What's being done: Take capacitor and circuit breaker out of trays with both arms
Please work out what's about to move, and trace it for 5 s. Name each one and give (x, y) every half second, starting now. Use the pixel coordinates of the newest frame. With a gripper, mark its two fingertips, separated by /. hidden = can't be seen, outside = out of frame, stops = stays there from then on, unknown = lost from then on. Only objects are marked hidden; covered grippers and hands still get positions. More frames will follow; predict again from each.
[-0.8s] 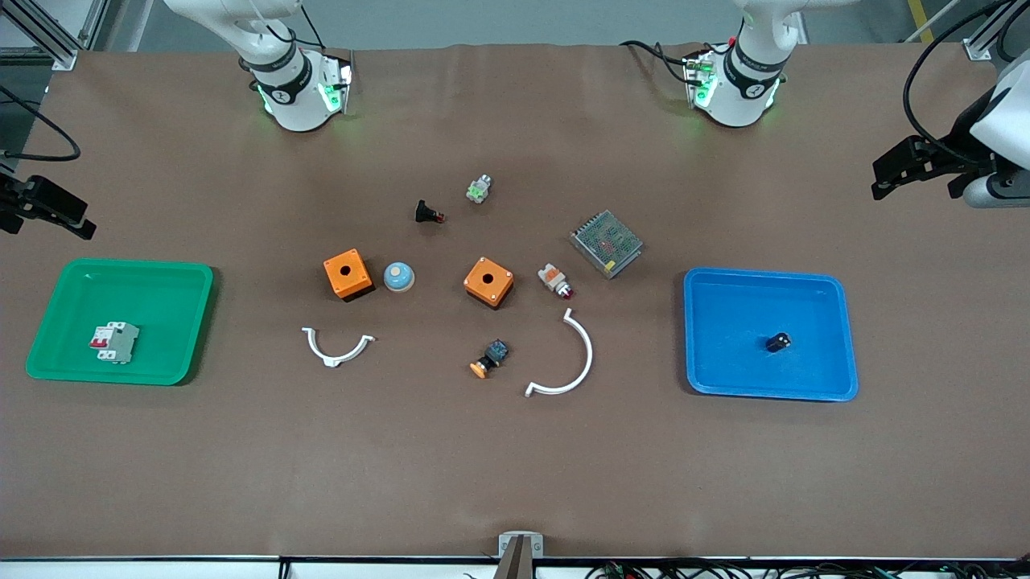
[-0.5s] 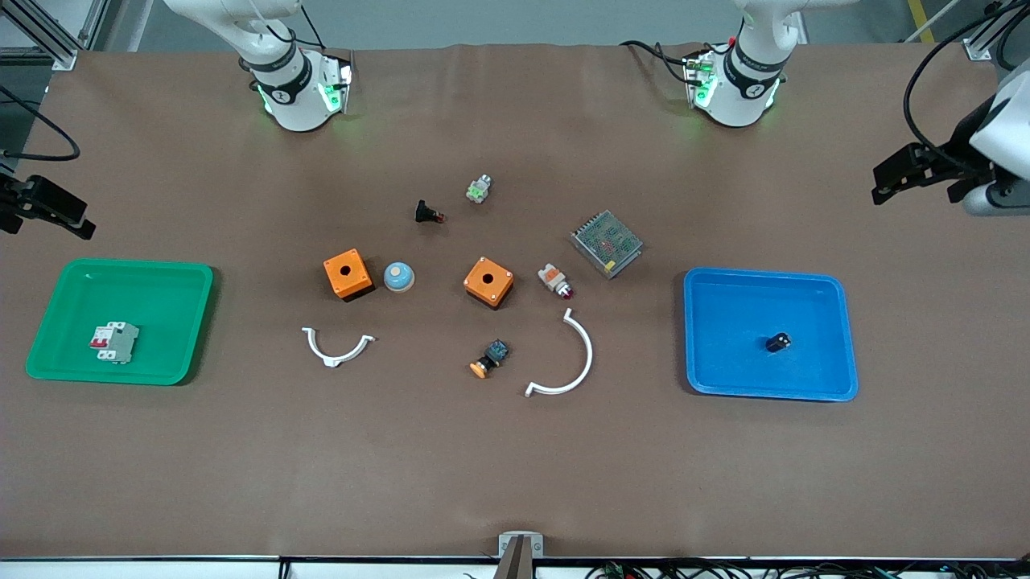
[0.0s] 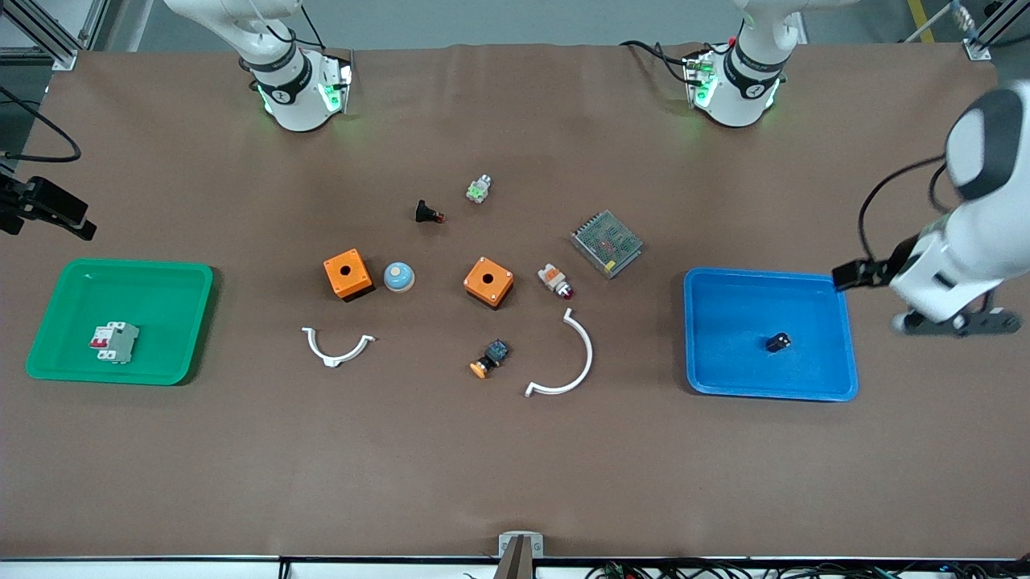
small black capacitor: (777, 341) (777, 341) (777, 341) (777, 341) (777, 341) (788, 349) (761, 341) (695, 334) (619, 333) (542, 331) hidden
white and red circuit breaker: (114, 341) (114, 341) (114, 341) (114, 341) (114, 341) (114, 341) (114, 341) (115, 338) (116, 334) (117, 329) (160, 296)
robot's left gripper: (837, 289)/(896, 288) (798, 341)/(844, 339) (772, 349)/(805, 347) (765, 341)/(794, 339) (768, 339)/(786, 338) (785, 349)/(801, 348) (764, 334)/(782, 333) (673, 311)/(690, 308) (581, 309)/(596, 303) (540, 331)/(554, 325) (537, 341)/(558, 332)
robot's right gripper: (23, 229)/(91, 234) (37, 237)/(103, 242) (44, 256)/(104, 263) (43, 311)/(95, 314) (41, 333)/(89, 332) (62, 345)/(108, 343) (72, 344)/(115, 343) (88, 343)/(115, 342) (95, 343)/(113, 343) (99, 337)/(118, 334) (127, 301)/(148, 299)

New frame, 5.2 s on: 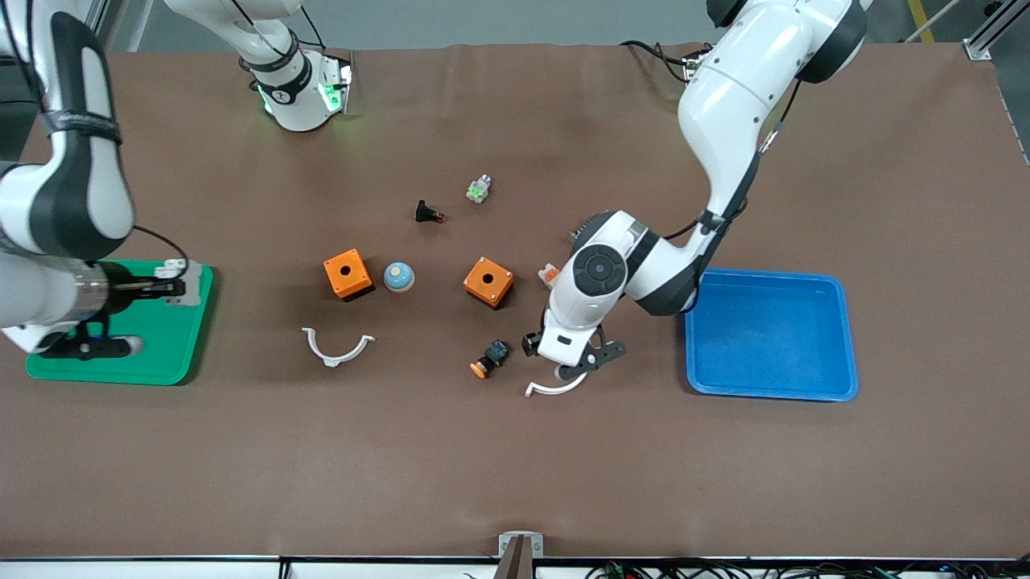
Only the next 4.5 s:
white and red circuit breaker: (179, 281) (281, 261) (375, 266) (416, 287) (425, 295) stops
robot's left gripper: (536, 350)/(567, 336) (649, 349)/(698, 331) (758, 295)/(820, 283) (860, 273)/(928, 263) (899, 258)/(972, 249) (902, 238)/(975, 230) (887, 236)/(958, 229) (872, 230)/(940, 226) (863, 209)/(932, 205) (867, 197)/(936, 193)
robot's right gripper: (160, 287)/(182, 287) (266, 264)/(288, 266) (361, 267)/(381, 270) (414, 289)/(431, 293) (417, 296)/(434, 299) (409, 293)/(440, 300) (345, 245)/(392, 257) (219, 230)/(271, 237) (126, 228)/(179, 231) (53, 218)/(117, 221)

